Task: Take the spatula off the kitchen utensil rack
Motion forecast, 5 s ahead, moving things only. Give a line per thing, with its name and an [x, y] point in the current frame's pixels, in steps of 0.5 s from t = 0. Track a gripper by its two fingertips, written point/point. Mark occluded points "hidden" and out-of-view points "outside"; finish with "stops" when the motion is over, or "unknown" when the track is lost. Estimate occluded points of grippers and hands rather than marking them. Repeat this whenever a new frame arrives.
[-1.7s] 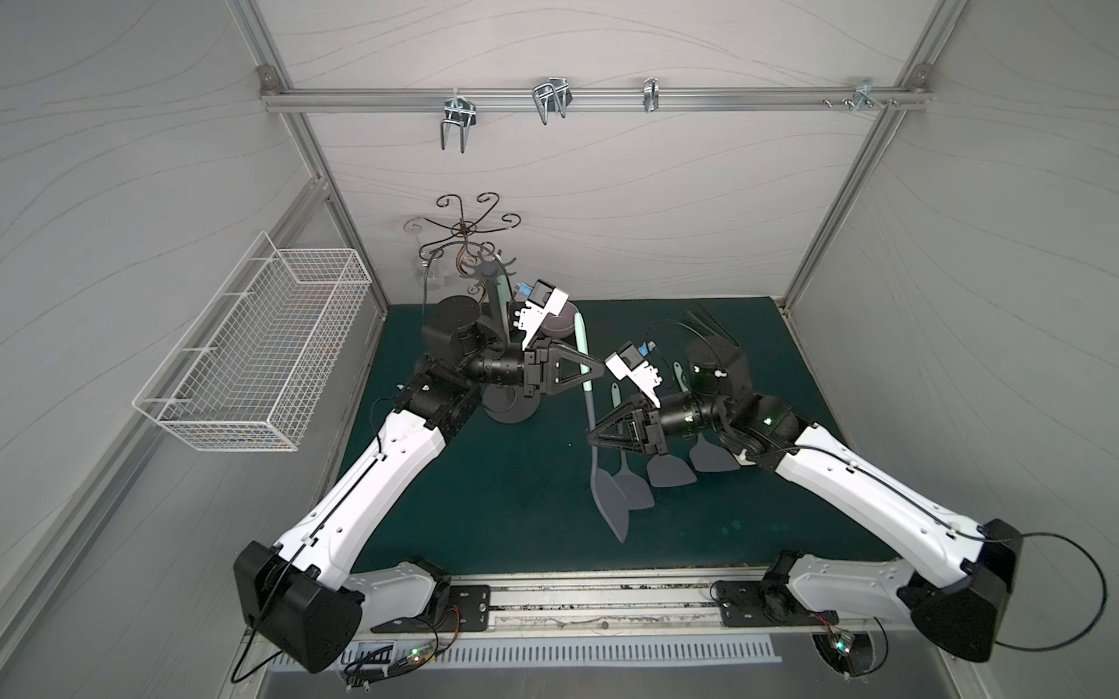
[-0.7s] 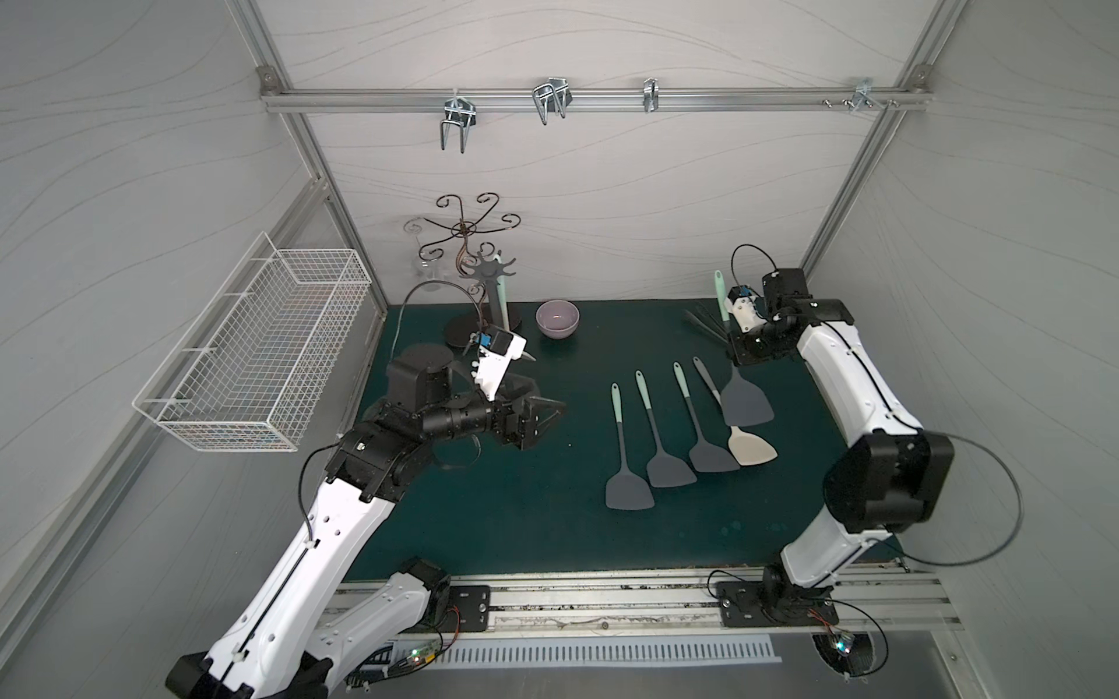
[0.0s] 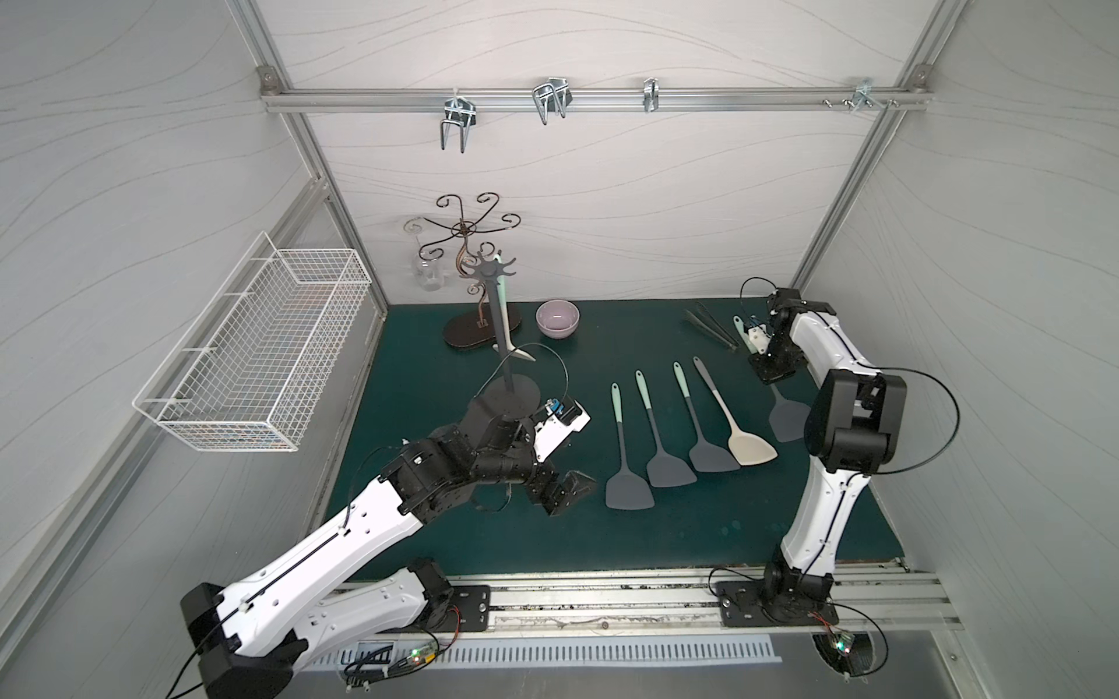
grey spatula with mint handle: [775, 391] [774, 402] [772, 414] stops
cream spatula with mint handle: [510, 323] [510, 323] [510, 323] [510, 323] [510, 323] [510, 323] [509, 322] [507, 320] [513, 321] [525, 310] [533, 303]
robot's left gripper: [572, 441]/[598, 484] [570, 440]/[596, 482] [567, 439]/[593, 482] [564, 438]/[591, 482] [500, 390]/[547, 417] [436, 288]/[487, 287] [466, 287]/[496, 276] [468, 296]/[497, 285] stops
robot's right gripper: [769, 381]/[772, 380] [768, 395]/[770, 394] [756, 407]/[762, 405] [757, 401]/[770, 397] [719, 352]/[735, 346] [566, 337]/[581, 326] [519, 314]/[531, 304] [501, 310]/[512, 300] [498, 309]/[502, 305] [510, 303]/[512, 301] [518, 298]/[520, 296]

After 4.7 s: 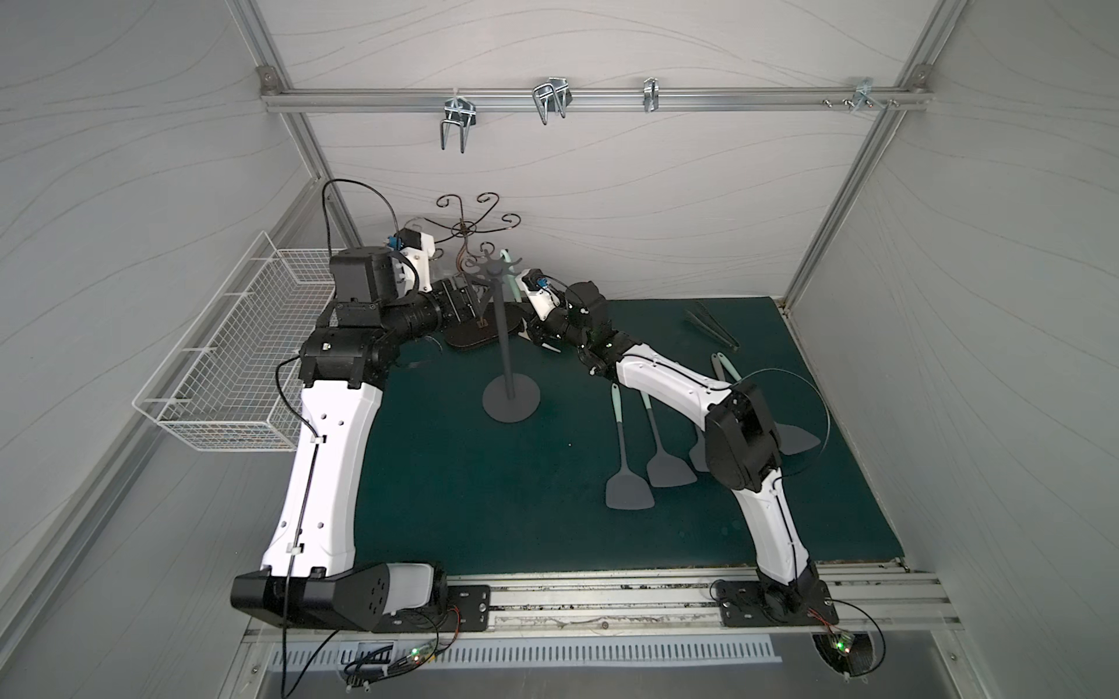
cream spatula with mint handle: [528, 308] [537, 301] [537, 306] [543, 298] [572, 303] [586, 313] [590, 329] [601, 362] [598, 391] [591, 407] [584, 426]
grey utensil rack: [504, 343] [509, 336] [500, 339] [470, 352] [457, 357] [451, 361] stops
robot's left gripper: [463, 296]/[493, 286] [463, 297]/[491, 287] [485, 273]/[489, 269] [467, 281]/[469, 278] [473, 289]/[474, 288] [433, 306]/[439, 292] [386, 327]/[422, 300] [405, 332]/[454, 318] [565, 348]/[592, 351] [571, 332]/[577, 333] [583, 352]/[583, 355]
robot's right gripper: [514, 301]/[516, 299] [521, 295]/[523, 293] [523, 300]/[525, 298] [530, 298]/[533, 296] [574, 282]/[576, 281] [577, 293]/[580, 292] [570, 311]/[573, 310] [580, 357]/[582, 355] [580, 376]/[583, 373] [581, 395]/[595, 372] [589, 430]/[588, 420]

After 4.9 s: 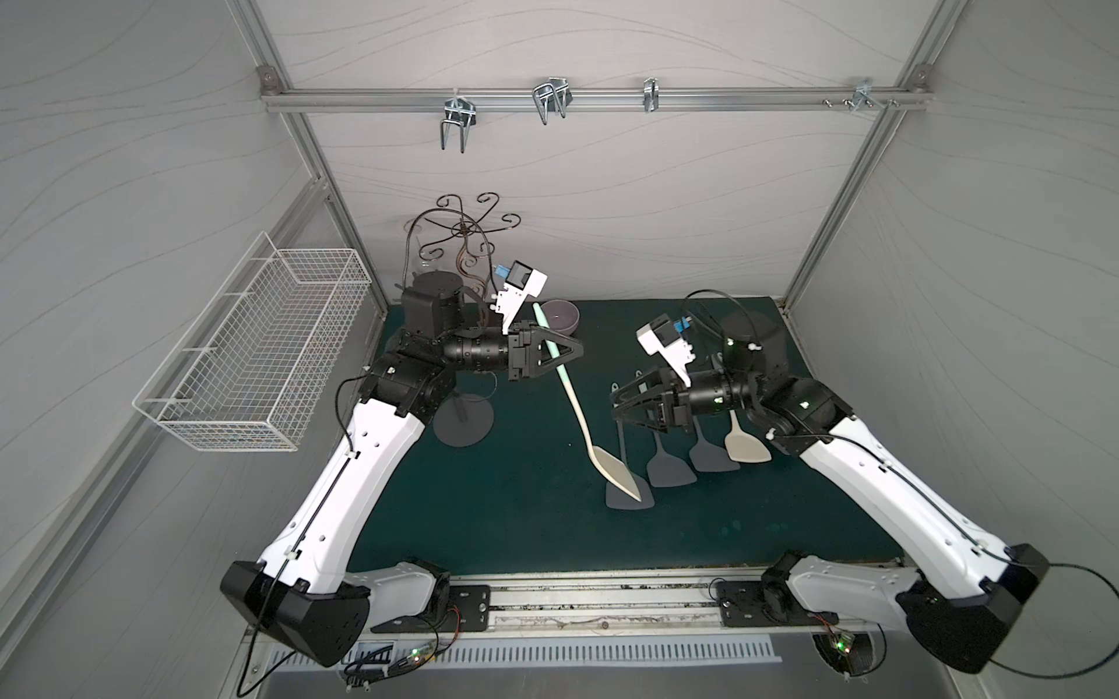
cream spatula with mint handle: [586, 419] [580, 432] [577, 433] [588, 437] [584, 449] stops
robot's left gripper: [580, 346]/[582, 349] [579, 359]/[579, 362] [554, 358]/[576, 372] [425, 356]/[480, 358] [433, 383]/[485, 384] [434, 387]/[486, 389] [440, 401]/[490, 409] [447, 432]/[491, 434] [418, 427]/[461, 420] [434, 398]/[475, 396] [435, 399]/[475, 396]
robot's right gripper: [608, 416]/[607, 402] [572, 437]/[572, 435] [571, 428]/[572, 427] [589, 424]/[592, 424] [577, 436]/[580, 437] [574, 447]/[589, 448] [569, 404]/[614, 400] [725, 417]/[773, 415] [722, 407]/[766, 406] [705, 401]/[745, 398] [713, 390]/[753, 391]

